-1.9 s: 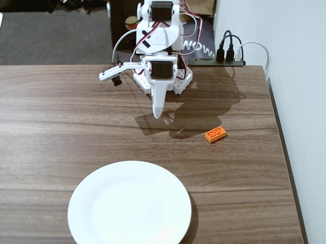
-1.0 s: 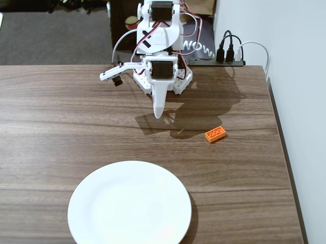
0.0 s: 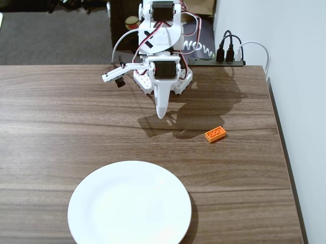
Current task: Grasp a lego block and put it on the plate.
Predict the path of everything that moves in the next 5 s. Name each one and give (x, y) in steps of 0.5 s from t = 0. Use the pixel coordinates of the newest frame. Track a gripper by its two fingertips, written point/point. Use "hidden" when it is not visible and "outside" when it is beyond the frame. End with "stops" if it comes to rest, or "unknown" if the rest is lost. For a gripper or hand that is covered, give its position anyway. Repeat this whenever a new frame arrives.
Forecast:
gripper: (161, 118)/(161, 118) (168, 120)/(168, 120) (176, 116)/(176, 116) (181, 110)/(181, 110) (192, 107)/(192, 107) (209, 107)/(209, 107) (218, 106)/(218, 106) (217, 110)/(217, 110) (214, 113)/(214, 113) (213, 116)/(216, 119) (211, 116)/(225, 133)

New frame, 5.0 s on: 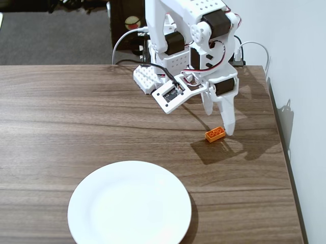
orange lego block: (215, 134) (215, 134) (215, 134) (215, 134) (215, 134) (215, 134) (215, 134) (215, 134) (212, 133) (209, 133) hidden
gripper: (211, 116)/(225, 133) (208, 119)/(227, 141) (207, 123)/(227, 145) (207, 130)/(227, 151) (209, 134)/(230, 154) (211, 136)/(230, 151) (211, 136)/(223, 146) (211, 136)/(216, 139) (210, 135)/(215, 139) (207, 137)/(213, 139) (206, 139)/(213, 138)

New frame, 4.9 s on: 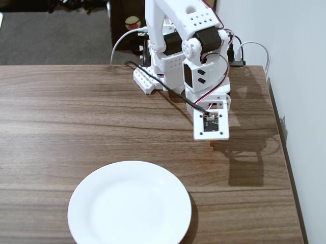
orange lego block: hidden hidden (169, 140) (150, 156) (131, 171) (133, 176) (131, 195) stops
gripper: (207, 138)/(214, 138) (190, 140)/(197, 139) (166, 145)/(173, 144) (130, 159)/(138, 160) (128, 176)/(135, 177) (129, 181)/(137, 183) (128, 182)/(145, 185) (139, 171)/(155, 174) (147, 157)/(148, 157) (166, 138)/(166, 138) (170, 127)/(170, 127)

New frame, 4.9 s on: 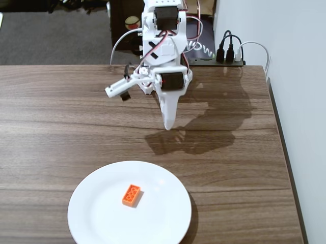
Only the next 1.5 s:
gripper: (169, 130)/(169, 130) (168, 118)/(168, 118) (160, 118)/(160, 118) (158, 118)/(158, 118)

